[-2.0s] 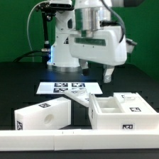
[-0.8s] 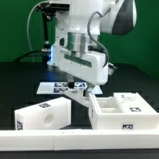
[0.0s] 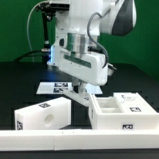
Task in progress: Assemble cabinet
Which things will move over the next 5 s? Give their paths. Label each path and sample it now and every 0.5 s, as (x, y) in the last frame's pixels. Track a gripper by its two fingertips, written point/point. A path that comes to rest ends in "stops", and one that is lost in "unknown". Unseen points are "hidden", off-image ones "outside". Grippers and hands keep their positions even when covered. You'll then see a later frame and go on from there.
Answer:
white cabinet door with handle: (79, 97) (84, 90) (90, 86) (94, 85) (96, 84) (102, 80) (103, 81) (106, 82) (106, 85) (100, 85) (94, 83)
gripper: (78, 92)/(79, 93) (83, 83)/(84, 83) (88, 82)/(89, 82) (91, 81)/(93, 81) (94, 80)/(96, 80) (101, 76)/(103, 76) (115, 76)/(116, 75) (110, 78)/(110, 78) (111, 80)/(111, 80) (104, 79)/(104, 79) (100, 80)/(100, 79)

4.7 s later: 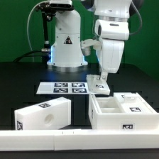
white cabinet door with handle: (98, 84) (91, 83) (84, 81) (84, 80) (92, 80) (97, 81) (98, 83) (98, 86) (100, 88) (102, 90) (102, 91)
gripper: (104, 80)/(103, 79) (96, 80)/(96, 80) (87, 78)/(86, 77) (78, 76)/(77, 75) (103, 73)/(102, 72) (101, 77)/(101, 77) (101, 80)/(100, 80) (102, 81)/(101, 81) (105, 82)/(105, 81) (107, 85)/(106, 84) (106, 86)/(106, 85)

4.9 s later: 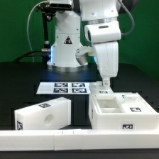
white cabinet door with handle: (102, 91) (103, 94) (105, 96) (107, 99) (109, 103) stops
gripper: (106, 86)/(106, 85) (110, 90)/(109, 89) (111, 94)/(110, 93) (112, 95)/(111, 94) (115, 101)/(114, 99) (116, 103)/(113, 97) (118, 109)/(110, 93) (118, 109)/(110, 92) (101, 80)/(105, 70) (93, 84)/(110, 73) (91, 86)/(121, 79)

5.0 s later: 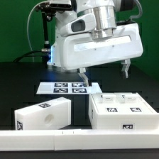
white cabinet door with handle: (109, 103) (109, 103) (109, 103) (107, 103) (105, 103) (105, 103) (105, 103) (105, 103) (106, 103) (108, 102) (108, 100)
white cabinet body with threaded peg: (122, 112) (122, 112) (122, 112) (121, 112) (119, 112) (119, 112) (119, 112) (119, 112) (120, 112) (122, 112) (122, 109)
white cabinet door with handle: (131, 103) (131, 103) (131, 103) (129, 103) (127, 102) (127, 102) (127, 102) (127, 102) (128, 102) (130, 102) (131, 100)
gripper: (91, 86)/(121, 79) (95, 81)/(126, 76) (97, 88)/(127, 84) (102, 96)/(133, 92) (92, 99)/(124, 96) (88, 105)/(119, 102) (96, 107)/(127, 104) (95, 107)/(126, 104) (99, 107)/(123, 104) (107, 106)/(115, 105) (108, 103)/(116, 102)

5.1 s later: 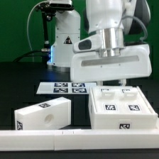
white cabinet door with handle: (108, 99) (110, 92) (110, 90) (113, 92) (114, 97) (115, 105) (116, 107) stops
white cabinet body with threaded peg: (122, 109) (123, 102) (120, 95) (121, 93) (124, 97) (125, 101) stops
white cabinet door with handle: (131, 100) (133, 93) (133, 91) (135, 92) (138, 97) (140, 104) (141, 106) stops
gripper: (108, 98)/(117, 97) (117, 80)/(127, 79) (111, 63)/(121, 62) (114, 61)/(124, 61) (117, 65)/(128, 65) (119, 68)/(130, 68) (107, 67)/(143, 65) (83, 48)/(122, 45) (73, 51)/(112, 47) (41, 60)/(76, 55) (16, 79)/(48, 76)

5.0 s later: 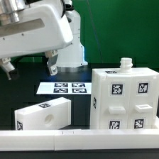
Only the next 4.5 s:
white cabinet top with hole: (43, 117) (43, 117) (43, 117) (43, 117) (43, 117) (43, 117) (42, 117) (39, 111) (38, 97) (38, 94)
gripper: (16, 79)/(48, 76) (15, 83)/(47, 80) (12, 101)/(41, 101) (12, 99)/(40, 99) (10, 96)/(40, 95) (11, 109)/(37, 112) (16, 111)/(35, 114) (21, 111)/(29, 112) (21, 91)/(28, 92) (21, 93)/(28, 94)

